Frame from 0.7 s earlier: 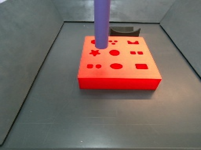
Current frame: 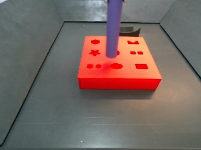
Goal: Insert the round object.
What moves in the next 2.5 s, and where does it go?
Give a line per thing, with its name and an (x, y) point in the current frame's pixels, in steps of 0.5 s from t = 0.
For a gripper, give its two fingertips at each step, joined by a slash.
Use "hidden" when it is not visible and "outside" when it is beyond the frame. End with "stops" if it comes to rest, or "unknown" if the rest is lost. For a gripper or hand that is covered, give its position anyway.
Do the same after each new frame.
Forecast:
purple cylinder: (113, 28) (114, 28) (115, 29) (116, 30) (118, 34) (117, 44)
robot gripper: (107, 3)/(124, 3) (109, 5)/(124, 5) (110, 7)/(125, 7) (112, 9)/(126, 10) (114, 14)/(128, 15) (113, 26)/(127, 27)

